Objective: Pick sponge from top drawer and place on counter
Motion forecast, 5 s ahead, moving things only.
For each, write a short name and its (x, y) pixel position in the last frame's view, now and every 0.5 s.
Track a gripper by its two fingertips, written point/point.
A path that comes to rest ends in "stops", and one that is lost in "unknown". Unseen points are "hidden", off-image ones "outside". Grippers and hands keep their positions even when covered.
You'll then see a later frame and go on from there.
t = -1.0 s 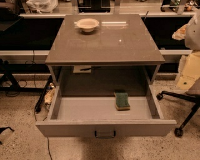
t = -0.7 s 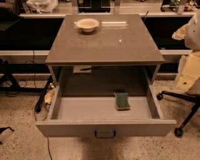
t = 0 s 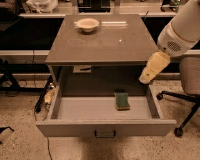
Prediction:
robot gripper: (143, 81)/(146, 74) (126, 84)/(132, 77) (119, 87)/(127, 79) (115, 90)/(125, 83) (110, 93)/(126, 87) (107, 94)/(131, 88) (104, 93)/(136, 88) (104, 94)/(135, 91) (106, 96)/(133, 95) (110, 98)/(129, 96) (110, 97)/(125, 95)

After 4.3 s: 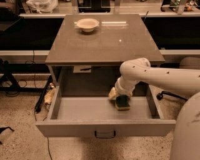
green and yellow sponge: (122, 100) (121, 100) (120, 100) (120, 99) (123, 96) (124, 85) (124, 72) (123, 60) (119, 37) (117, 25) (117, 23)
robot gripper: (110, 98)/(130, 97) (110, 98)/(127, 96) (111, 97)/(123, 95) (111, 95)/(121, 93) (114, 92)/(120, 88) (115, 81)/(119, 78) (114, 68)/(117, 64) (113, 57)/(116, 54) (111, 35)/(114, 32) (109, 22)/(113, 21) (109, 20)/(115, 19)

